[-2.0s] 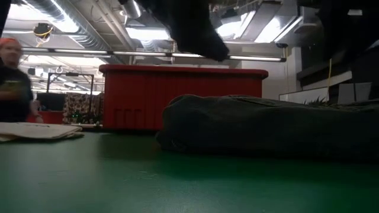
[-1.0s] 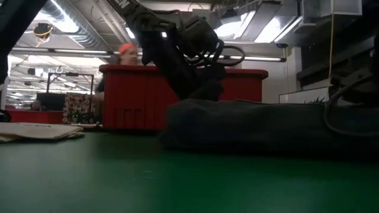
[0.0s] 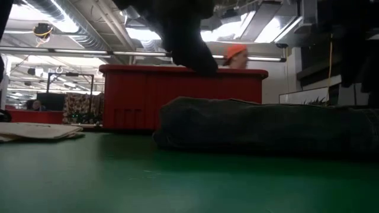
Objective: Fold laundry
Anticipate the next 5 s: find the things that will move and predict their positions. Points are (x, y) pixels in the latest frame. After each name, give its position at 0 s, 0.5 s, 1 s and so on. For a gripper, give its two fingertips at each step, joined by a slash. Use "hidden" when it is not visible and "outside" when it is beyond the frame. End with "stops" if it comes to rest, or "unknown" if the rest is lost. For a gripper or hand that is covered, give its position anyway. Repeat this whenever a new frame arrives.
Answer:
folded dark jeans: (275, 128) (274, 130) (275, 131) (277, 129) (278, 128) (278, 128) (278, 128) (248, 128) (231, 128) (228, 127) (228, 127)
left gripper: (210, 75)/(216, 72) (185, 103)/(192, 100) (178, 115)/(185, 112) (195, 102)/(200, 100) (235, 51)/(240, 46) (226, 66)/(232, 62) (205, 59)/(211, 54) (192, 25)/(198, 21) (187, 12)/(192, 7) (184, 17)/(189, 12) (171, 24)/(177, 20)
right gripper: (345, 86)/(364, 91) (351, 108)/(364, 111) (355, 115)/(366, 117) (357, 101)/(369, 103) (342, 63)/(352, 62) (314, 75)/(332, 78) (285, 108)/(301, 111) (246, 116)/(295, 113) (226, 118)/(277, 114) (217, 99)/(251, 95) (208, 51)/(214, 54)

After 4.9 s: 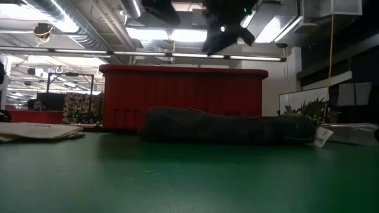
khaki shorts: hidden hidden hidden hidden hidden hidden hidden (226, 77) (225, 63) (229, 45) (237, 34)
left gripper: (174, 25)/(180, 22) (159, 17)/(163, 12) (156, 16)/(160, 11) (156, 16)/(160, 11) (156, 16)/(160, 11) (156, 16)/(160, 11) (156, 16)/(160, 11) (156, 16)/(160, 11) (158, 15)/(162, 10) (162, 12)/(166, 8) (168, 8)/(172, 5)
right gripper: (203, 51)/(210, 56) (228, 50)/(233, 49) (254, 61)/(258, 59) (254, 72)/(260, 73) (249, 76)/(256, 78) (245, 79)/(252, 80) (243, 78)/(248, 80) (234, 61)/(237, 64) (224, 21)/(228, 24) outside outside

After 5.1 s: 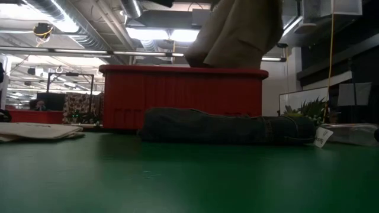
khaki shorts: (238, 32) (255, 31) (283, 34) (292, 30) (291, 35) (258, 42) (221, 49) (206, 58) (197, 58) (191, 62) (186, 66)
left gripper: (169, 8)/(173, 4) (185, 46)/(192, 44) (203, 66)/(210, 61) (214, 53)/(219, 49) (212, 36)/(216, 32) (199, 22)/(203, 19) outside outside outside outside outside

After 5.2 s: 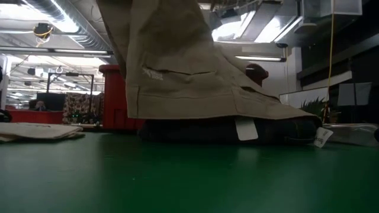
right gripper: outside (203, 9)/(216, 15) (195, 46)/(207, 58) (172, 70)/(179, 85) (138, 76)/(141, 88) (126, 82)/(126, 93) (127, 89)/(126, 103) (126, 91)/(124, 103) (125, 92)/(123, 104) (126, 99)/(123, 106) (124, 98)/(122, 101)

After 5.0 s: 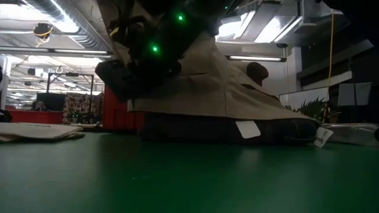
khaki shorts: (184, 66) (182, 65) (178, 62) (169, 54) (171, 55) (179, 72) (184, 89) (189, 106) (189, 106) (189, 106) (189, 103)
right gripper: (124, 98)/(122, 101) (126, 91)/(126, 94) (141, 70)/(142, 74) (185, 21)/(189, 24) outside outside outside outside outside outside outside

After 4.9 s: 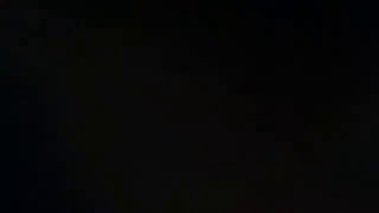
khaki shorts: (189, 106) (189, 89) (192, 97) (195, 105) (198, 114) stops
left gripper: outside outside outside outside (37, 41)/(39, 33) (120, 29)/(132, 25) (164, 58)/(179, 55) (187, 92)/(200, 89) (194, 107)/(206, 104) (195, 109)/(205, 106) (193, 107)/(201, 105)

